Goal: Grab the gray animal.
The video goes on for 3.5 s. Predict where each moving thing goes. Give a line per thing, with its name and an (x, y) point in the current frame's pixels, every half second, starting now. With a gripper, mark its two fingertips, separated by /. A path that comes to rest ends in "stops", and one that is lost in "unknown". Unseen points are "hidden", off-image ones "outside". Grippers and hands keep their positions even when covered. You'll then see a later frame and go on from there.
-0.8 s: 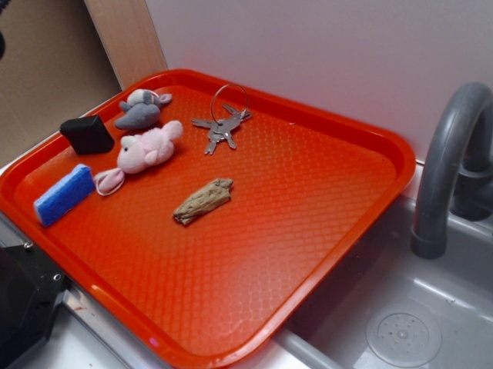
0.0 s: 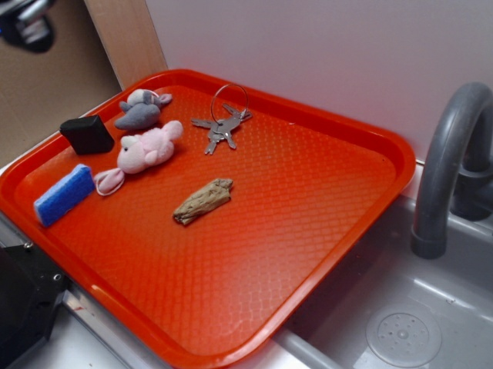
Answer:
gray plush animal: (141, 110) (141, 110) (141, 110) (141, 110) (138, 111) (132, 105) (109, 66) (80, 25)
robot's right gripper: outside/(36, 47) (61, 11)/(111, 13) (76, 29)/(125, 30) (112, 76)/(157, 79) (128, 103)/(164, 107) (126, 103)/(152, 106) (128, 58)/(154, 68) (100, 19)/(127, 32)

